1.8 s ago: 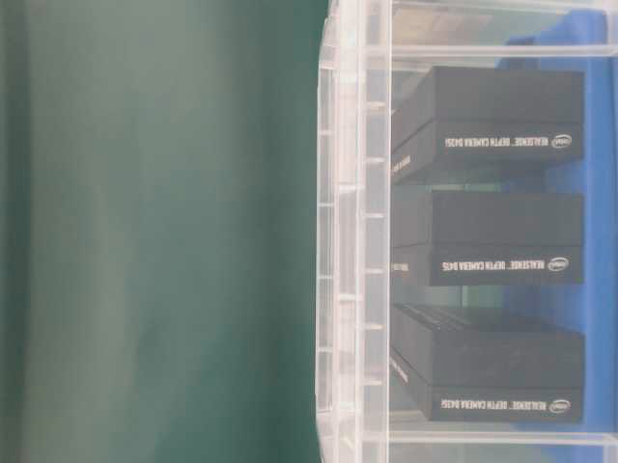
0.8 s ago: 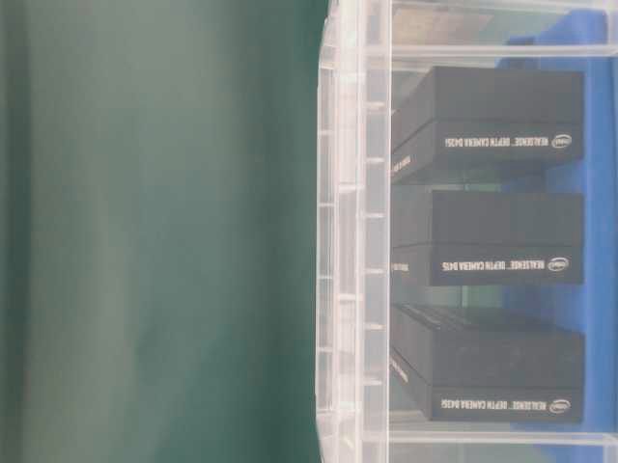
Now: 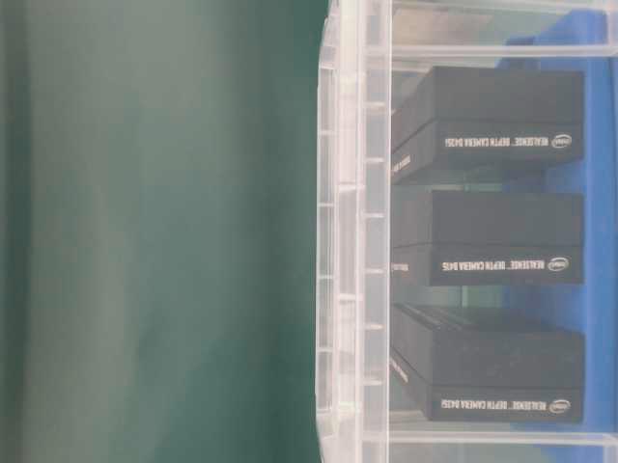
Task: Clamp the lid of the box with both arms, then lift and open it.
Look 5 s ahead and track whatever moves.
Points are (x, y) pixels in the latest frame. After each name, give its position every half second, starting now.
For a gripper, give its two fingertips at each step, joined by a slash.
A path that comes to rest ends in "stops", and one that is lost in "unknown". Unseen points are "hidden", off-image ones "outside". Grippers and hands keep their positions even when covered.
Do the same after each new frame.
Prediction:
clear plastic lid: (340, 241) (340, 241) (340, 241) (340, 241) (340, 242) (340, 242) (339, 243) (322, 245) (296, 244) (270, 242) (263, 245)

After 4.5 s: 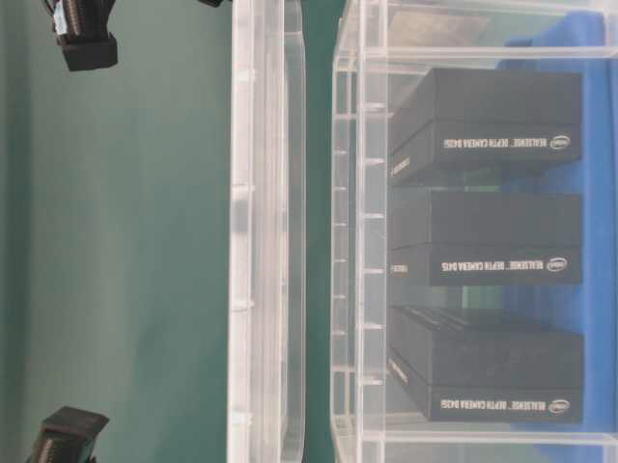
clear plastic lid: (269, 242) (263, 245) (257, 248) (278, 247) (303, 249) (373, 249) (526, 251) hidden hidden hidden hidden

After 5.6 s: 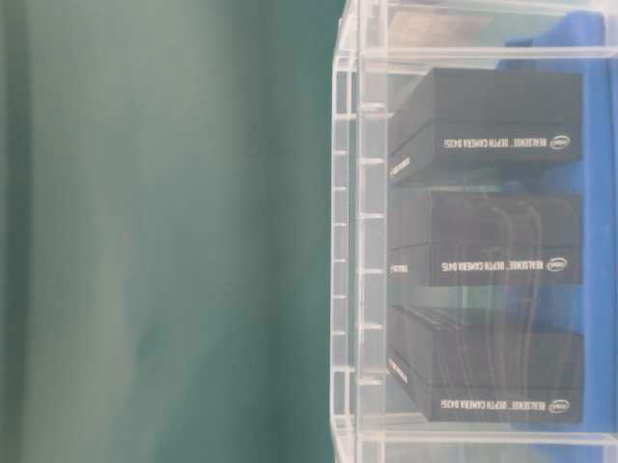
right gripper: outside outside (31, 15)/(38, 11) (25, 43)/(32, 38) (67, 38)/(74, 34) (137, 28)/(143, 24) (191, 32)/(198, 28) (205, 35)/(211, 32) stops
left gripper: outside outside (129, 460)/(134, 461) (82, 450)/(90, 455) outside outside outside outside outside outside outside

